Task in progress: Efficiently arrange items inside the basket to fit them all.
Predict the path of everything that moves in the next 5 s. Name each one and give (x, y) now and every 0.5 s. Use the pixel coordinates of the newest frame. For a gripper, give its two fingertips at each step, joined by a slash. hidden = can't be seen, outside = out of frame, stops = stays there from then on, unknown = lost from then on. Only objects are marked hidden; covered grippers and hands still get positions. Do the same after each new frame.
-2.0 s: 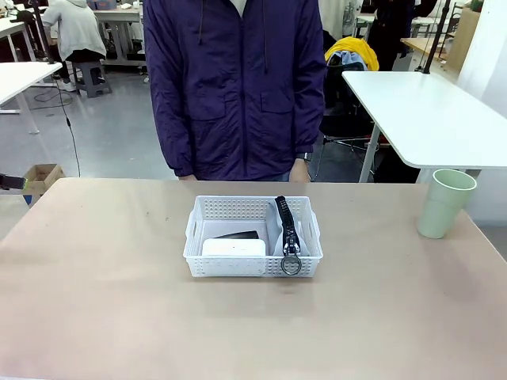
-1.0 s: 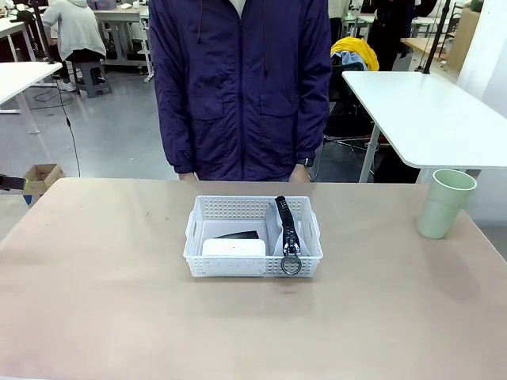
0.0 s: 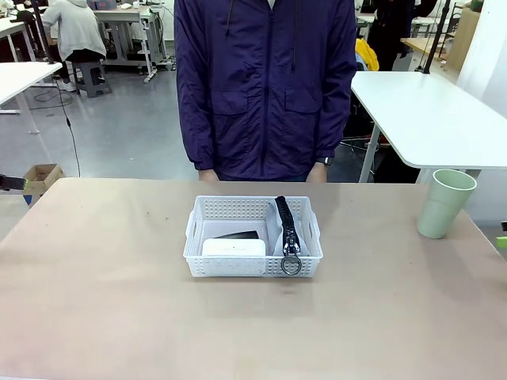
light green plastic cup: (446, 203) (446, 203) (446, 203) (446, 203) (446, 203) (444, 203) (444, 203) (443, 203) (447, 197) (410, 177) (394, 176)
robot's right gripper: (504, 228)/(499, 241) (475, 232)/(470, 247) (456, 227)/(452, 243) (446, 220)/(440, 238) (433, 218)/(429, 236) (428, 208)/(427, 223) (434, 196)/(436, 209) (429, 200)/(429, 200) (435, 195)/(438, 201) (397, 170)/(401, 180) (384, 174)/(390, 189)

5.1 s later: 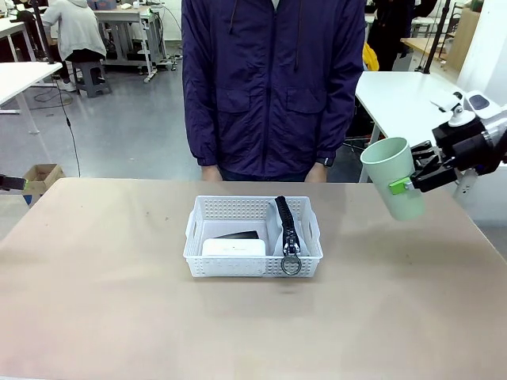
light green plastic cup: (393, 177) (386, 175) (299, 155) (255, 171) (249, 187) (244, 197) (236, 212) (237, 213) (236, 216) (234, 220) (234, 222)
robot's right gripper: (384, 174)/(390, 188) (375, 169)/(380, 185) (283, 145)/(281, 160) (247, 179)/(246, 198) (247, 182)/(245, 201) (240, 195)/(238, 214) (233, 208)/(230, 227) (234, 210)/(230, 228) (234, 213)/(229, 231) (233, 212)/(228, 231) (232, 208)/(229, 227)

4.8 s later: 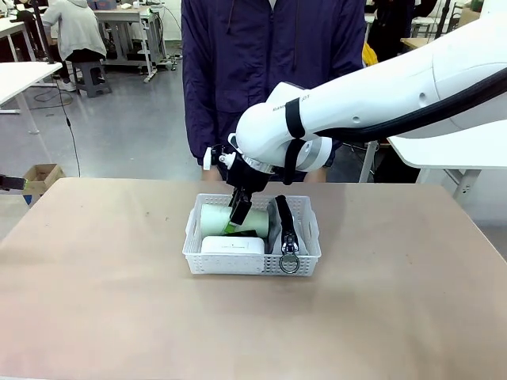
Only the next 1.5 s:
robot's right gripper: (232, 212)/(228, 231) (250, 188)/(247, 208) (342, 183)/(347, 193) (429, 235)/(455, 221)

